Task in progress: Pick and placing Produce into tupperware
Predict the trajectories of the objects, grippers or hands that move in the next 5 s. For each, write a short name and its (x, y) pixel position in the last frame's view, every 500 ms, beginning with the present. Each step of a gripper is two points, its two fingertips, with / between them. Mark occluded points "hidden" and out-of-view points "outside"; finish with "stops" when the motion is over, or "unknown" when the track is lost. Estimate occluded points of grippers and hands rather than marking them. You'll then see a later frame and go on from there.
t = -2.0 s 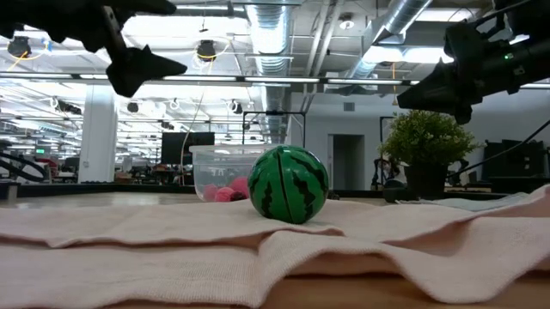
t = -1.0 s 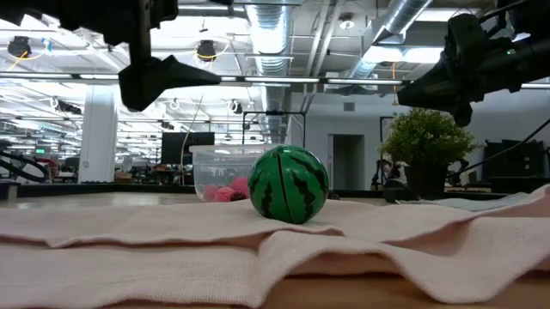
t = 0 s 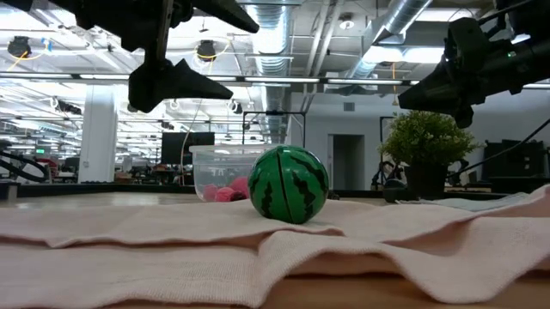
robot's left gripper: (233, 95)/(256, 36) (235, 93)/(255, 37) (245, 108)/(272, 51) (255, 100)/(278, 35) (276, 98)/(318, 42) (268, 82)/(319, 11) (240, 130)/(295, 63) (248, 127)/(317, 72) (253, 143)/(337, 119) (237, 153)/(328, 135) (238, 183)/(331, 168)

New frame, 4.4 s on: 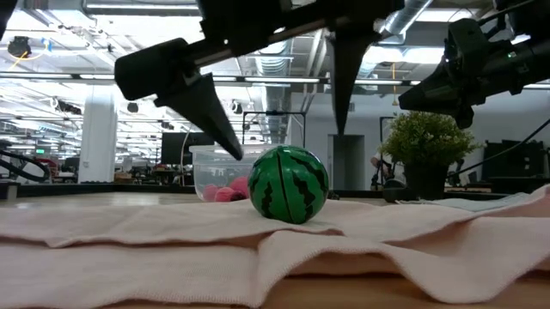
green toy watermelon: (288, 185) (288, 185) (287, 185) (283, 184) (272, 154) (258, 120) (252, 133) (246, 146) (240, 158) (234, 168) (229, 178)
robot's left gripper: (237, 153)/(328, 133) (238, 176)/(330, 162) (234, 205)/(328, 195) (244, 203)/(313, 196) (244, 180)/(309, 174) (242, 93)/(298, 88) (215, 73)/(256, 72) (227, 121)/(260, 123) (228, 127)/(271, 129) (246, 32)/(290, 26) outside

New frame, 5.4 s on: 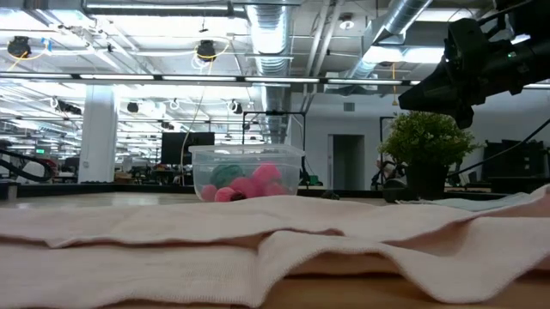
robot's left gripper: outside outside outside outside outside (192, 24)/outside (186, 39)/(176, 4) (184, 45)/(175, 10) (184, 44)/(173, 8) stops
robot's right gripper: (398, 101)/(400, 107) (397, 99)/(398, 104) (391, 53)/(393, 61) (365, 48)/(369, 53) (351, 81)/(355, 82) (326, 92)/(329, 95) (332, 113)/(336, 114) (334, 150)/(346, 156) (322, 176)/(337, 180) (319, 183)/(334, 185) (319, 189)/(333, 191)

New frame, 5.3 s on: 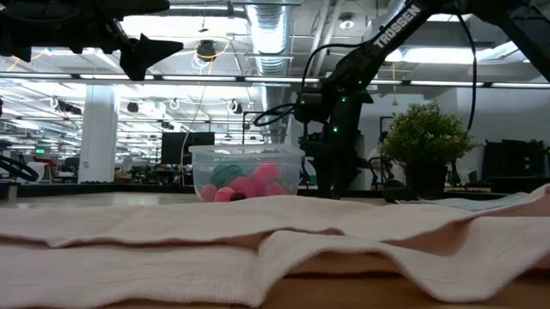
robot's left gripper: (184, 45)/(171, 8) (184, 45)/(171, 8) (184, 45)/(171, 8) (184, 50)/(171, 13) (182, 69)/(177, 34) stops
robot's right gripper: (321, 200)/(336, 201) (324, 200)/(333, 201) (328, 198)/(336, 198) (327, 184)/(328, 185) (351, 183)/(353, 183) (335, 182)/(339, 183) (328, 184)/(335, 185) (332, 195)/(340, 195) (328, 196)/(337, 196) (332, 204)/(341, 204) (335, 204)/(339, 204)

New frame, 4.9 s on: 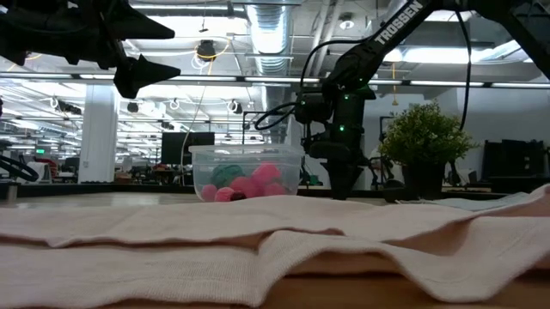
small dark berry: (339, 197) (333, 192) (327, 187) (302, 155) (288, 135) (310, 139) (339, 140) (367, 116) (393, 134) (374, 119) (344, 70)
robot's right gripper: (335, 204)/(340, 204) (335, 204)/(337, 204) (324, 190)/(327, 190) (306, 157)/(308, 158) (280, 134)/(282, 135) (309, 142)/(310, 142) (336, 145)/(337, 144) (363, 120)/(366, 121) (389, 132)/(392, 133) (370, 124)/(372, 125) (340, 73)/(342, 76)

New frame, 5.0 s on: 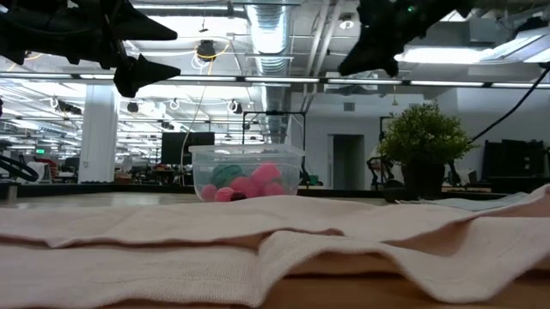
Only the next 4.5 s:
small dark berry: (344, 70) (298, 94) (285, 96) (282, 132) (282, 185) (284, 188) stops
robot's left gripper: (182, 71)/(178, 38) (181, 73)/(178, 40) (181, 73)/(178, 40) (181, 73)/(178, 40) (181, 74)/(178, 41) (180, 76)/(177, 45) (181, 92)/(181, 61) (167, 120)/(180, 92) (155, 141)/(175, 117) (187, 159)/(218, 140)
robot's right gripper: (340, 73)/(342, 76) (296, 96)/(297, 99) (276, 95)/(281, 106) (274, 88)/(280, 103) (271, 78)/(276, 96) (288, 54)/(292, 70) (323, 51)/(334, 62) (349, 52)/(361, 62) (358, 52)/(371, 61) (359, 53)/(372, 62)

